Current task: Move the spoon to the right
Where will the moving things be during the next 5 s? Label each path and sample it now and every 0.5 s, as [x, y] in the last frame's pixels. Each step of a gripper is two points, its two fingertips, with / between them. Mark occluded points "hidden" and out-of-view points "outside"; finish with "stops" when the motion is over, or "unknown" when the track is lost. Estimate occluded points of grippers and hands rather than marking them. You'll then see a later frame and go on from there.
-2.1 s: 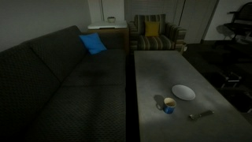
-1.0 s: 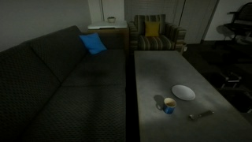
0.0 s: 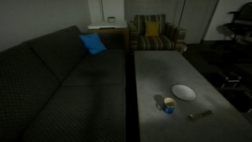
black two-finger gripper: outside outside [220, 28]/[243, 35] [218, 39]/[240, 46] [213, 58]/[236, 65] [207, 70]/[231, 78] [203, 83]/[227, 94] [202, 94]/[226, 105] [201, 99]/[221, 109] [200, 103]/[217, 113] [200, 106]/[215, 116]

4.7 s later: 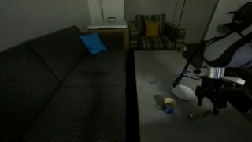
black two-finger gripper: [200, 105]/[215, 114] [200, 106]/[215, 117] [200, 108]/[214, 120] [200, 109]/[214, 123] [201, 109]/[213, 123] [203, 112]/[206, 115] [203, 110]/[211, 118] [202, 107]/[215, 122] [207, 109]/[223, 123] [206, 111]/[223, 125] [203, 110]/[217, 124]

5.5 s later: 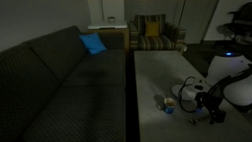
metal spoon with grey handle: [202, 119] [202, 119] [202, 118] [199, 115] [198, 114] [198, 114] [198, 114] [196, 113] [198, 113] [200, 113] [202, 113]
black two-finger gripper: [199, 109]/[211, 124] [198, 107]/[212, 123] [200, 109]/[211, 120] [203, 113]/[205, 115] [202, 112]/[209, 118] [201, 110]/[210, 119] [201, 112]/[205, 116] [202, 112]/[204, 114] [205, 113]/[207, 115] [207, 115]/[209, 117] [208, 117]/[211, 120]

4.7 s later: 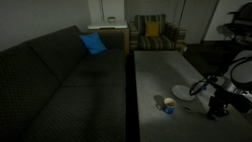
metal spoon with grey handle: [201, 113] [202, 113] [211, 113] [216, 107] [213, 99] [208, 95] [203, 93] [202, 97] [203, 99] [204, 99] [206, 99]
black two-finger gripper: [208, 116]/[210, 119] [209, 118]/[211, 121] [216, 118]/[219, 121] [221, 113]/[224, 116] [217, 104]/[220, 107] [212, 100]/[215, 102] [207, 98]/[209, 100] [205, 101]/[208, 103] [205, 103]/[208, 105] [207, 103]/[210, 105] [209, 103]/[211, 105]

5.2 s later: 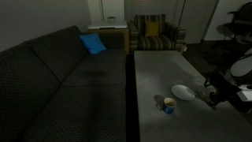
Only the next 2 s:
black two-finger gripper: [209, 103]/[211, 105] [210, 104]/[212, 106] [209, 104]/[212, 106] [209, 104]/[213, 106] [204, 106]/[214, 104]

